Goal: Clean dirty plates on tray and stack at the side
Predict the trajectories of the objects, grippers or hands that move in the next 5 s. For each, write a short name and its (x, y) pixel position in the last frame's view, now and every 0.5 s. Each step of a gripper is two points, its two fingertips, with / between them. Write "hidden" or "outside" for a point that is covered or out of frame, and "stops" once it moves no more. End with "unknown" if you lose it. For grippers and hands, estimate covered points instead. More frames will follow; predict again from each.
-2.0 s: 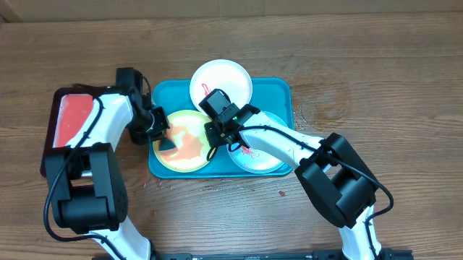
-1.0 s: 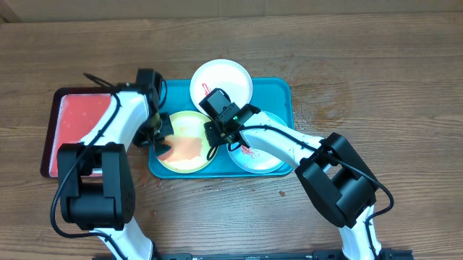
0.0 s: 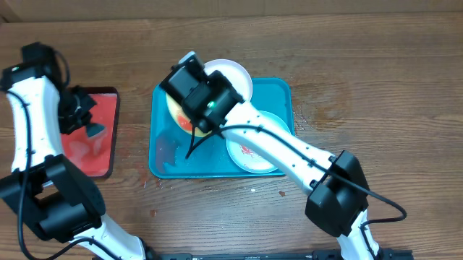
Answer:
yellow plate: (191, 108) (186, 83) (187, 92) (186, 75) (246, 63) (286, 64) (313, 74) (333, 82) stops
white plate: (221, 89) (221, 89) (221, 89) (221, 89) (221, 89) (221, 89) (221, 89) (221, 89) (221, 89) (215, 93) (203, 107)
robot's right gripper: (217, 85)/(217, 85) (196, 68)/(197, 68) (196, 72)/(196, 72) (193, 79)/(193, 79) (254, 61)/(255, 61) (357, 71)/(357, 71) (352, 76)/(370, 85) (276, 68)/(298, 65) (241, 82)/(254, 76) (242, 83)/(242, 82) (207, 112)/(213, 109)

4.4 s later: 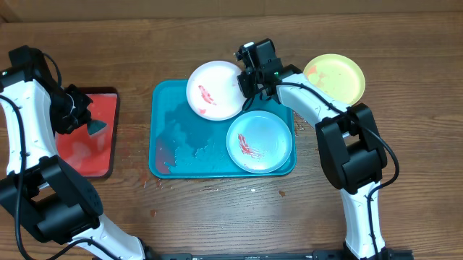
white plate: (218, 90) (205, 104) (192, 118) (182, 127) (181, 122) (186, 118) (189, 116) (187, 116) stops
green and orange sponge: (90, 123) (92, 122) (95, 121) (105, 119) (144, 114) (172, 117) (188, 119) (192, 114) (167, 123) (178, 112) (179, 121)
robot's left gripper: (88, 120)/(89, 120) (88, 120)/(89, 120) (92, 119)/(92, 118) (99, 115)/(99, 115) (139, 104)/(139, 104) (180, 115)/(181, 115) (193, 108)/(194, 108) (189, 110)/(190, 110) (157, 122)/(157, 122) (183, 107)/(183, 107) (197, 119)/(197, 119)
robot's right gripper: (244, 81)/(246, 80) (216, 108)/(218, 107) (205, 108)/(213, 102) (204, 109)/(204, 109) (211, 114)/(211, 114) (221, 113)/(221, 113) (219, 112)/(219, 112) (218, 113)/(218, 113) stops

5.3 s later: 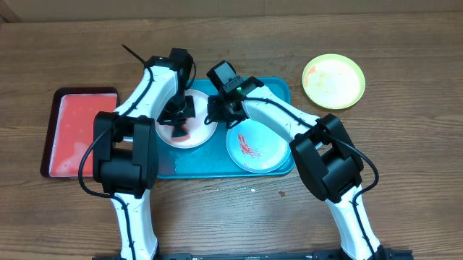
white plate: (187, 118) (185, 118) (185, 118) (184, 116) (168, 90) (190, 82) (211, 74) (246, 72) (297, 77) (334, 81) (334, 81)
green and orange sponge: (180, 128) (184, 111) (164, 112) (138, 115) (87, 114) (80, 117) (74, 121) stops
robot's left gripper: (174, 124)/(174, 124) (185, 103)/(185, 103) (179, 121)/(180, 121) (132, 107)/(132, 107) (80, 112)/(81, 112) (64, 121)/(64, 121) (65, 121)/(66, 121) (68, 120)/(68, 120) stops
robot's right gripper: (218, 116)/(218, 116) (218, 115)/(218, 115) (218, 115)/(218, 115) (218, 114)/(218, 114) (196, 79)/(196, 79) (191, 69)/(191, 69) (202, 79)/(202, 79) (317, 63)/(317, 63) (364, 81)/(364, 81) (340, 80)/(358, 87) (267, 111)/(281, 102)

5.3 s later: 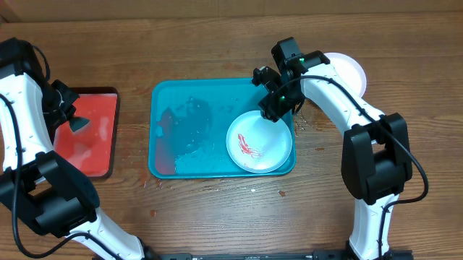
light blue plate: (259, 142) (258, 142) (251, 139) (241, 133) (230, 126) (222, 120) (222, 115) (224, 116) (223, 120) stops
green and orange sponge: (73, 120) (74, 119) (77, 118) (83, 114) (89, 110) (118, 105) (180, 104) (208, 113) (214, 120) (202, 121) (222, 118)
robot's left gripper: (70, 118)/(70, 117) (72, 116)/(72, 116) (72, 116)/(72, 116) (74, 115)/(75, 114) (76, 114)/(76, 114) (115, 97)/(116, 97) (181, 97)/(181, 97) (214, 108)/(215, 108) (223, 116)/(223, 116) (194, 116)/(194, 116) (232, 111)/(232, 111)
robot's right gripper: (265, 117)/(278, 104) (270, 126)/(279, 118) (269, 122)/(269, 121) (251, 118)/(260, 116) (257, 120)/(261, 120) (250, 117)/(251, 117) (254, 120)/(255, 121) (255, 118)/(255, 118) (255, 120)/(255, 120) (252, 121)/(252, 121) (255, 120)/(255, 120)

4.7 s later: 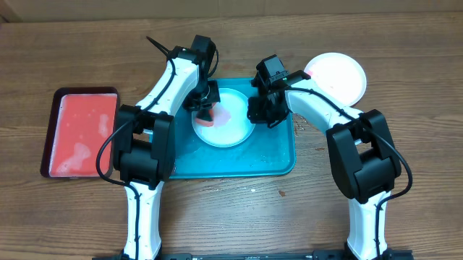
light blue plate: (224, 118) (226, 123) (224, 124) (223, 122) (215, 126) (214, 127) (221, 122) hidden (208, 45) (212, 66) (244, 66)
green and orange sponge: (205, 113) (236, 123) (205, 126) (164, 108) (115, 116) (83, 132) (81, 137) stops
robot's left gripper: (209, 107)/(209, 107) (239, 119)/(239, 119) (194, 120)/(195, 120) (169, 102)/(169, 102) (94, 114)/(95, 114) (76, 134)/(84, 125) (71, 126)/(87, 108) (69, 130)/(92, 103) stops
robot's right gripper: (254, 120)/(254, 120) (256, 120)/(256, 120) (254, 121)/(254, 121) (254, 121)/(254, 121) (242, 119)/(242, 119) (241, 124)/(241, 124) (256, 92)/(256, 92) (228, 55)/(228, 54) (220, 39)/(220, 39) (251, 53)/(252, 52) (353, 68)/(353, 68)

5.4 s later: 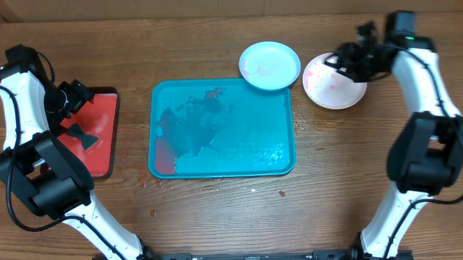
light blue plate: (270, 66) (270, 66) (270, 66) (267, 67) (262, 69) (297, 57) (321, 65) (333, 80) stops
robot's right gripper: (321, 62)/(333, 68) (284, 75)/(296, 80) (289, 70)/(300, 78) (285, 81)/(294, 87) (291, 80)/(291, 80) (318, 60)/(318, 60) (366, 87)/(367, 88) (351, 85)/(374, 102) (340, 95)/(377, 114) (297, 106)/(333, 121) (300, 114)/(337, 128)

